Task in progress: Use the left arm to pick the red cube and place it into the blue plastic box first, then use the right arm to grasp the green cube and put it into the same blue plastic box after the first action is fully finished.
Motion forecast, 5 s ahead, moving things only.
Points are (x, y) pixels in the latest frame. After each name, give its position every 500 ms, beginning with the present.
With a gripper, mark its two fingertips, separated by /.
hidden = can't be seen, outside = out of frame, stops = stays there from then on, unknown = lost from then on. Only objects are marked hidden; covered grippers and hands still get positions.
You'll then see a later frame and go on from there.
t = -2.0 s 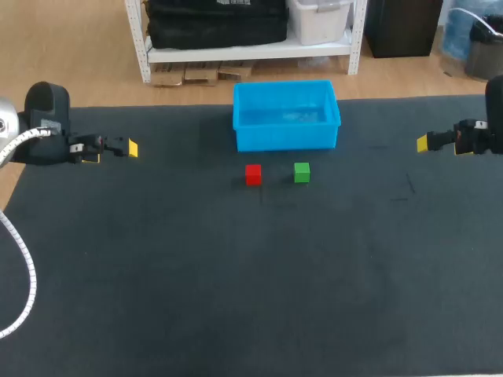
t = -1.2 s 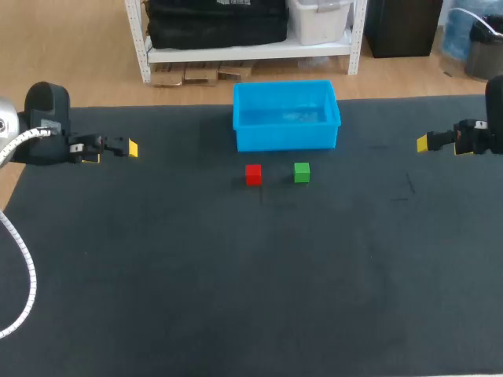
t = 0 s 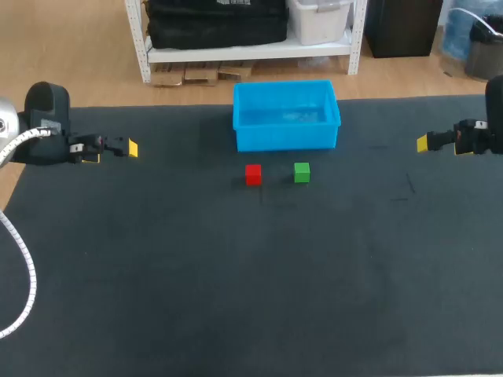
robot's left gripper: (98, 158)/(133, 153) (105, 167)/(139, 162) (139, 165)/(178, 159) (148, 162)/(191, 160) (148, 161)/(192, 159) (178, 154)/(223, 151) (205, 159)/(250, 158) (215, 170)/(258, 168) (222, 170)/(263, 168) (225, 173)/(265, 172) (227, 175)/(268, 174)

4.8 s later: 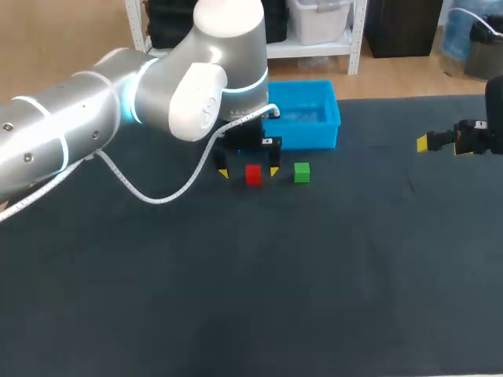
red cube: (253, 174) (253, 174) (253, 174) (254, 167) (248, 141) (230, 134) (222, 136) (218, 133) (228, 119) (244, 109) (259, 106)
robot's left gripper: (227, 174)/(267, 173) (227, 176)/(267, 175) (236, 177)/(261, 177) (245, 171)/(259, 171) (240, 144)/(255, 144) (224, 132)/(238, 134) (217, 135)/(231, 137) (215, 131)/(227, 134) (225, 117)/(236, 120) (246, 104)/(256, 106) (257, 105)/(267, 107)

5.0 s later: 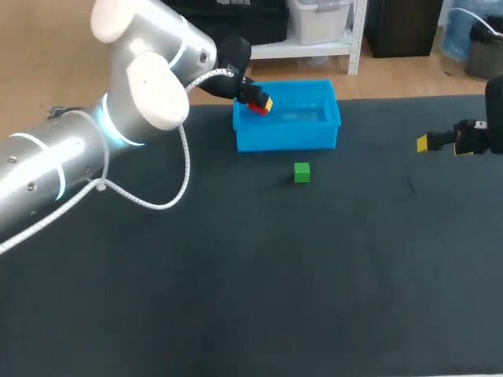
robot's left gripper: (257, 105)/(267, 107) (259, 110)/(269, 112) (258, 113)/(269, 115) (260, 113)/(272, 116) (256, 106)/(279, 112) (248, 90)/(278, 98) (228, 93)/(262, 100) (191, 113)/(226, 121) (166, 146)/(200, 157) (153, 154)/(186, 167) (149, 147)/(179, 161)

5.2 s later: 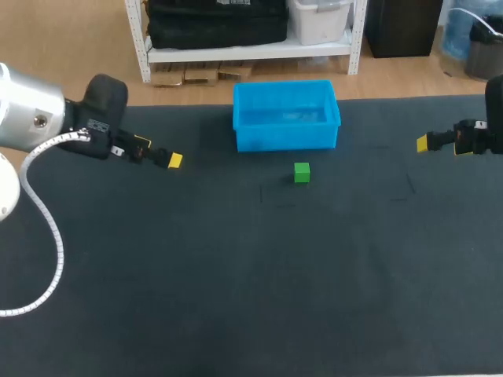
robot's right gripper: (419, 148)/(454, 151) (412, 150)/(447, 151) (360, 154)/(399, 153) (322, 171)/(365, 162) (320, 170)/(364, 159) (319, 174)/(366, 166) (302, 173)/(348, 169) (294, 166)/(338, 164) (288, 168)/(330, 165) (287, 173)/(328, 169) (284, 176)/(324, 173)

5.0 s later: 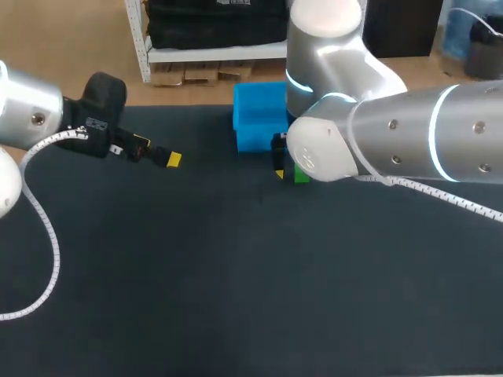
green cube: (302, 173) (304, 172) (306, 168) (309, 149) (313, 130) (309, 118) (311, 118) (315, 117) (315, 109) (309, 104) (305, 102)
robot's right gripper: (284, 176)/(324, 173) (288, 177)/(324, 175) (298, 177)/(312, 177) (300, 167)/(314, 166) (303, 136)/(319, 136) (299, 123)/(314, 125) (300, 122)/(315, 123) (304, 122)/(319, 123) (306, 113)/(320, 113) (301, 103)/(315, 103) (297, 106)/(310, 106)

